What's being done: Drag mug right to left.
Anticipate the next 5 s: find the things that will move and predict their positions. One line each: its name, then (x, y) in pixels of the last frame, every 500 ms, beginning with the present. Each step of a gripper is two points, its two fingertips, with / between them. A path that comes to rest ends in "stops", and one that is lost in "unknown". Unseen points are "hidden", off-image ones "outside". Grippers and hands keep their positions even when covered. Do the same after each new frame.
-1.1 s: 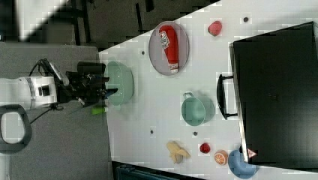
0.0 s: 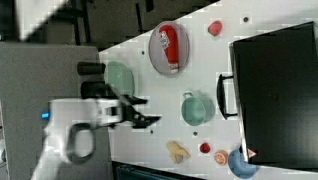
green mug: (198, 110) (198, 110) (198, 110) (198, 110) (196, 110) (192, 110) (183, 110) (174, 110) (166, 110) (158, 110) (153, 111)
robot gripper: (148, 101)/(161, 118) (170, 108)/(178, 116) (188, 114)/(192, 114) (191, 114)/(195, 114) (186, 112)/(190, 111) (181, 110)/(184, 109) (172, 110)/(175, 110) (164, 111)/(166, 110) (157, 111)/(159, 111) (150, 112)/(152, 112) (145, 112)/(147, 112)

